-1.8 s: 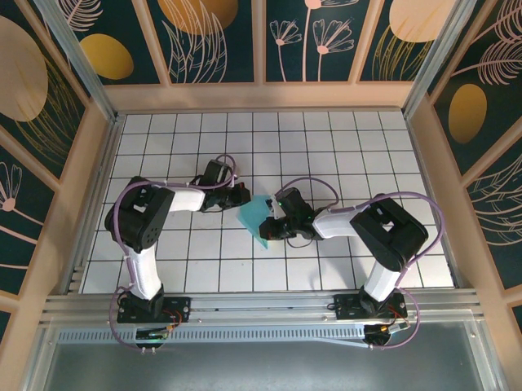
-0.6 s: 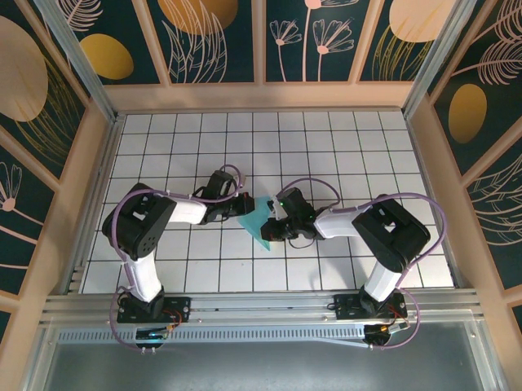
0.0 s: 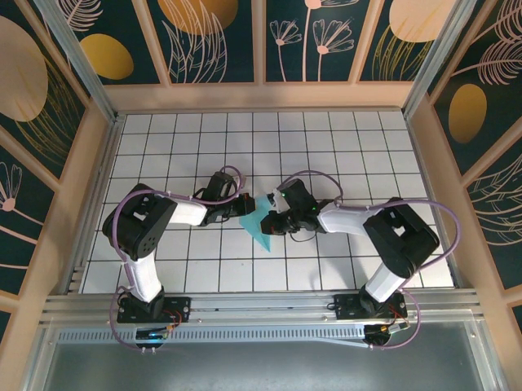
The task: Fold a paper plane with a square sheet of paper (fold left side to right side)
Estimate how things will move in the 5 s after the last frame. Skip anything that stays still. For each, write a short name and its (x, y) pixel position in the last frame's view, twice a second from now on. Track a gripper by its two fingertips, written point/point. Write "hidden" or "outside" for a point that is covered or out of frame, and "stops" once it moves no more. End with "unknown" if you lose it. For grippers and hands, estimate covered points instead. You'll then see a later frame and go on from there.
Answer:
robot's left gripper: (254, 205)/(254, 205) (253, 205)/(253, 205) (253, 204)/(253, 204) (253, 204)/(253, 204) (253, 204)/(253, 204) (252, 204)/(252, 204) (251, 204)/(251, 204) (251, 204)/(251, 204) (247, 196)/(250, 195) (220, 182)/(233, 180) (205, 183)/(220, 180)
robot's right gripper: (261, 230)/(261, 230) (261, 240)/(262, 240) (261, 242)/(261, 242) (263, 246)/(263, 246) (266, 255)/(266, 255) (259, 234)/(259, 234) (258, 239)/(258, 239) (261, 246)/(261, 246) (266, 242)/(270, 241) (262, 216)/(272, 215) (259, 217)/(260, 217)

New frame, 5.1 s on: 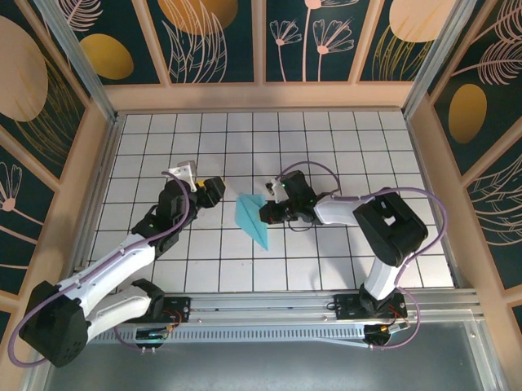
light blue folded paper: (254, 217) (260, 195) (267, 173) (265, 178) (263, 179) (263, 178) (264, 177) (267, 174) (276, 183) (291, 198) (291, 203)
robot's left gripper: (204, 182)/(219, 179) (231, 170)/(242, 170) (254, 165)/(259, 167) (260, 169)/(261, 169) (260, 167)/(260, 167) (260, 167)/(260, 167) (261, 167)/(261, 167) (258, 167)/(261, 168) (215, 159)/(230, 160) (164, 170)/(184, 164) (175, 173)/(196, 167)
robot's right gripper: (260, 217)/(260, 217) (285, 175)/(285, 175) (280, 179)/(280, 179) (273, 185)/(273, 185) (277, 186)/(281, 181) (277, 199)/(285, 193) (268, 198)/(272, 194) (272, 190)/(272, 190) (277, 184)/(277, 184) (292, 204)/(292, 204) (282, 213)/(293, 207)

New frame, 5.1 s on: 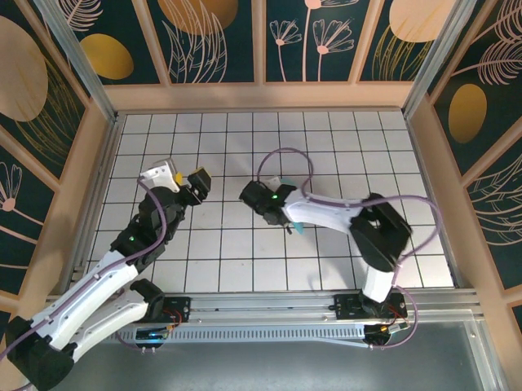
light blue folded paper: (290, 203) (290, 203) (290, 203) (284, 204) (273, 205) (262, 207) (264, 211) (266, 216) (270, 218) (275, 219) (281, 219)
robot's left gripper: (181, 174)/(202, 169) (224, 188)/(240, 183) (262, 193)/(275, 188) (272, 191)/(277, 189) (263, 190)/(263, 190) (250, 195)/(250, 195) (253, 200)/(253, 200) (253, 202)/(253, 202) (247, 201)/(253, 203) (244, 196)/(259, 200) (279, 219)/(295, 232)
robot's right gripper: (277, 211)/(292, 205) (295, 192)/(319, 194) (324, 185)/(345, 195) (329, 187)/(350, 197) (322, 187)/(340, 193) (290, 205)/(300, 205) (270, 215)/(274, 212) (271, 206)/(274, 203) (276, 202)/(276, 202) (285, 208)/(285, 208) (294, 205)/(294, 205)

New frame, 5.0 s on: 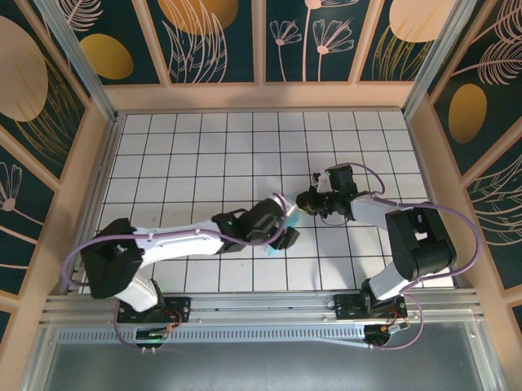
light blue folded paper: (281, 219) (282, 218) (283, 218) (283, 219) (286, 221) (287, 220) (290, 219) stops
robot's left gripper: (278, 218)/(294, 231) (280, 224)/(296, 239) (277, 229)/(288, 240) (280, 233)/(284, 236) (280, 238)/(281, 238) (281, 232)/(281, 232) (288, 230)/(288, 230) (291, 230)/(291, 230) stops
robot's right gripper: (294, 205)/(294, 205) (295, 206)/(296, 206) (295, 206)/(295, 206) (295, 206)/(296, 206) (319, 188)/(327, 194) (335, 193)/(345, 201) (324, 202)/(332, 209) (309, 208)/(317, 214) (302, 209)/(309, 214) (298, 206)/(305, 212) (295, 209)/(302, 214)

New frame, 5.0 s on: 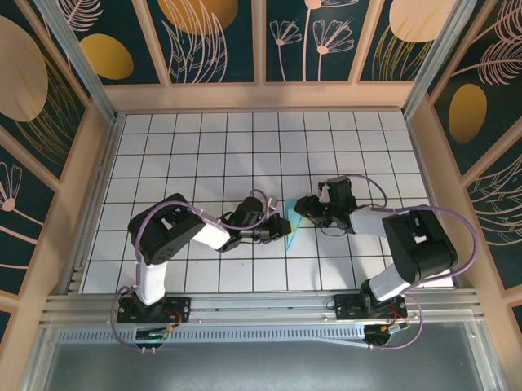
robot's left gripper: (293, 230)/(293, 230) (289, 232)/(293, 230) (287, 223)/(293, 220) (288, 223)/(290, 221) (288, 223)/(289, 222) (288, 223)/(288, 223) (288, 223)/(288, 223) (287, 223)/(287, 223) (287, 223)/(287, 223) (287, 223)/(288, 223) (278, 217)/(280, 216)

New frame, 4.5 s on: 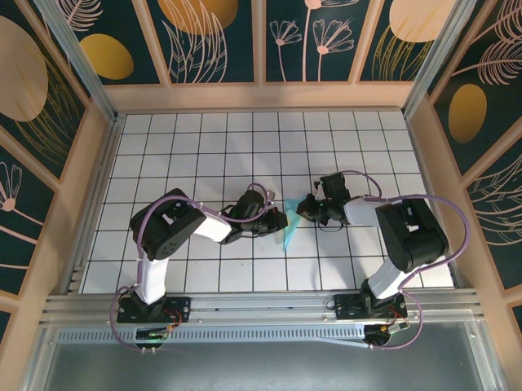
robot's left gripper: (287, 223)/(288, 223) (278, 217)/(281, 216) (296, 222)/(296, 222) (292, 234)/(292, 234) stops
robot's right gripper: (298, 213)/(298, 213) (298, 213)/(298, 213) (298, 213)/(298, 213) (298, 213)/(298, 213) (298, 213)/(298, 213) (301, 214)/(301, 214) (297, 220)/(297, 220) (296, 218)/(296, 219) (300, 212)/(300, 212) (311, 198)/(311, 198) (320, 190)/(320, 190)

